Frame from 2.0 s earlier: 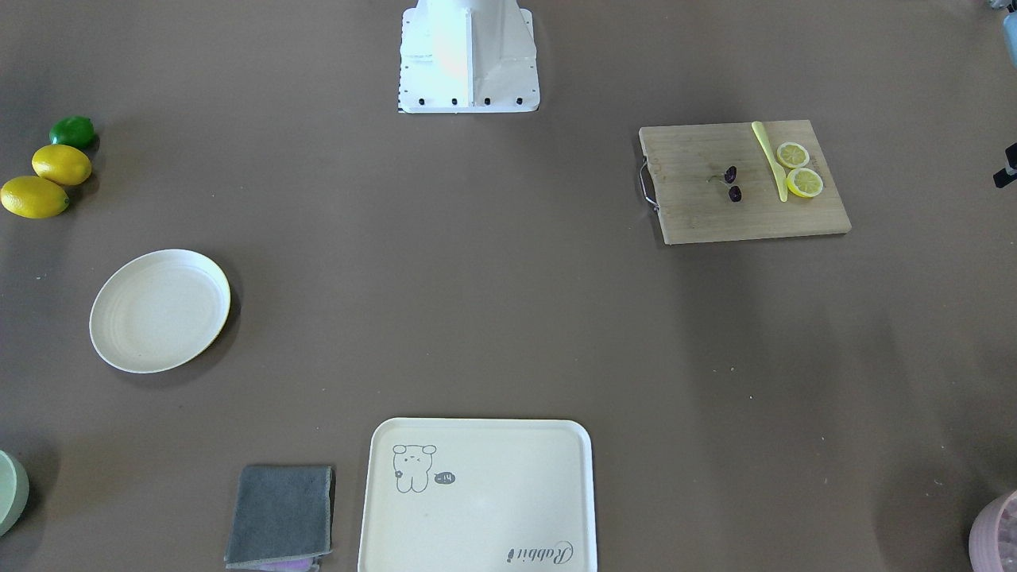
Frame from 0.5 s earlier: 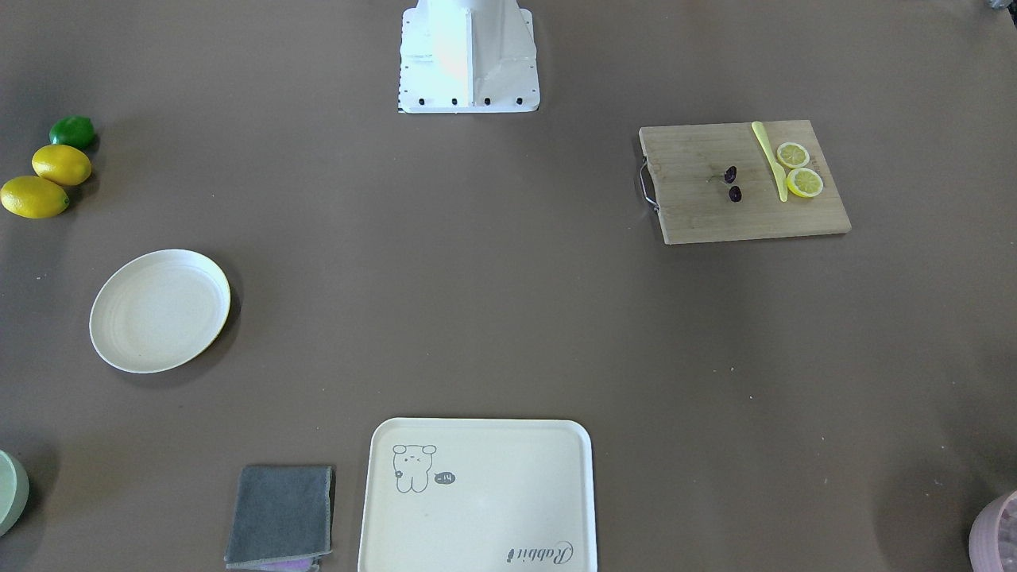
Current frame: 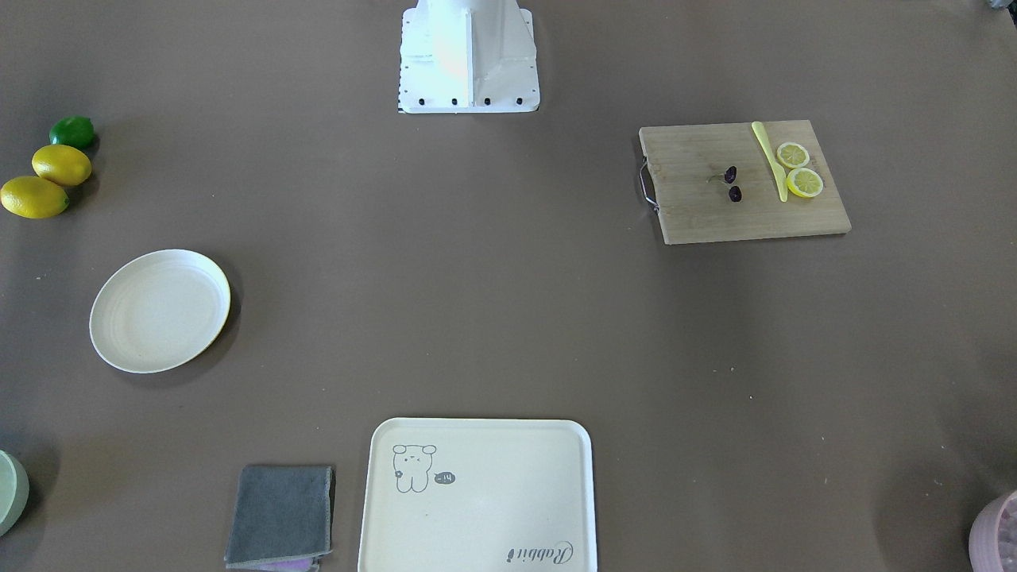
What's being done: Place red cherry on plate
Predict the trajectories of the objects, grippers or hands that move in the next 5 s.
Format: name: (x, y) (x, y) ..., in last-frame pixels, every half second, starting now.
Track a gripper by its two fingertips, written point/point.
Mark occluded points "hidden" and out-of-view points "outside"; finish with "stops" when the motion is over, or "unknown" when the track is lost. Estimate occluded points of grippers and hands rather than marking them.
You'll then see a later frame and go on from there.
white round plate: (159, 310) (159, 310) (159, 310) (170, 309) (253, 295) (360, 278) (467, 260) (497, 260) stops
robot's left gripper: outside outside outside outside outside outside outside outside outside (959, 174)/(898, 160) (858, 159)/(803, 150)
robot's right gripper: outside (19, 278)/outside (112, 302)/(65, 304) (125, 303)/(107, 304) (144, 302)/(141, 302) (288, 292)/(285, 292) (426, 252)/(423, 252) (449, 248)/(445, 248) (425, 272)/(382, 269) (243, 281)/(176, 279) (69, 268)/outside

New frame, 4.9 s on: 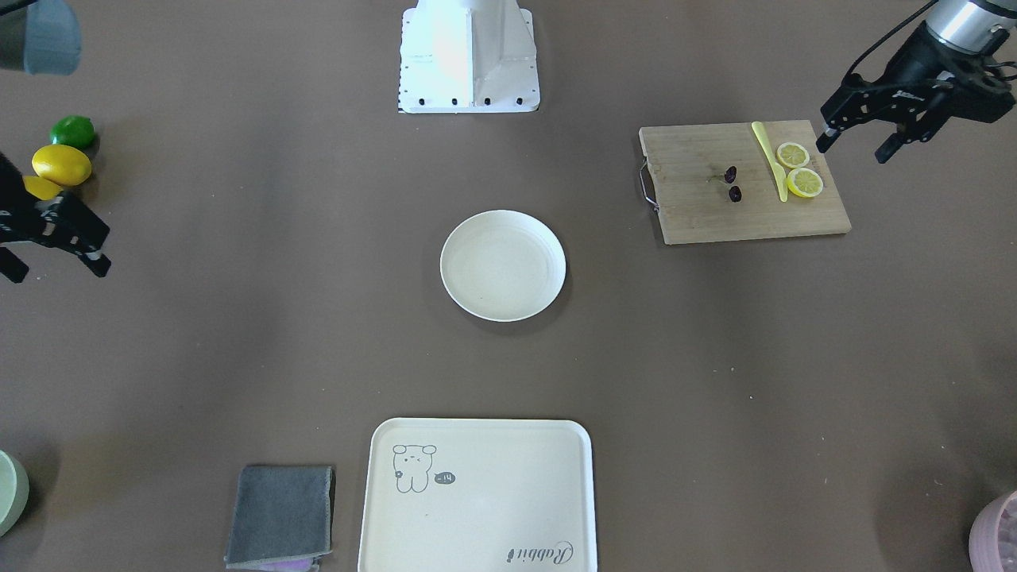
dark red cherry pair: (733, 184) (733, 184) (733, 184) (732, 185) (732, 185) (729, 187) (647, 214) (553, 243) (516, 254) stops
robot's left gripper: (877, 160)/(821, 150) (812, 172)/(761, 164) (777, 183)/(732, 173) (748, 179)/(723, 172) (740, 175)/(719, 170) (730, 174)/(726, 173) (670, 188)/(667, 187) (558, 222)/(554, 221) (523, 238)/(510, 235) (575, 235)/(522, 227) (724, 254)/(660, 244)
robot's right gripper: (106, 273)/(31, 278) outside outside outside outside outside outside outside outside outside outside

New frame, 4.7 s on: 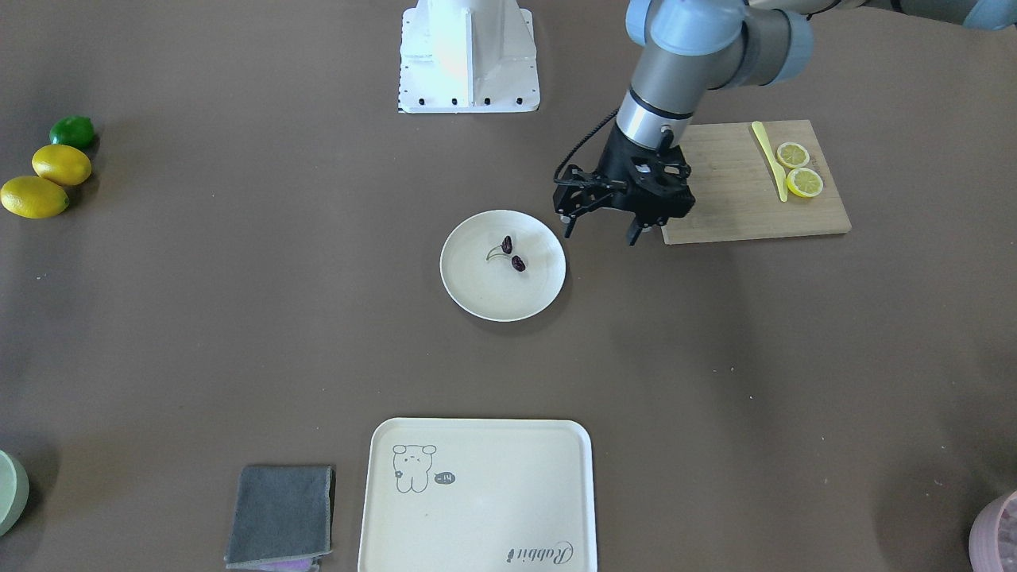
robot's left gripper: (628, 242)/(570, 234) (875, 256)/(801, 241) outside outside outside stops

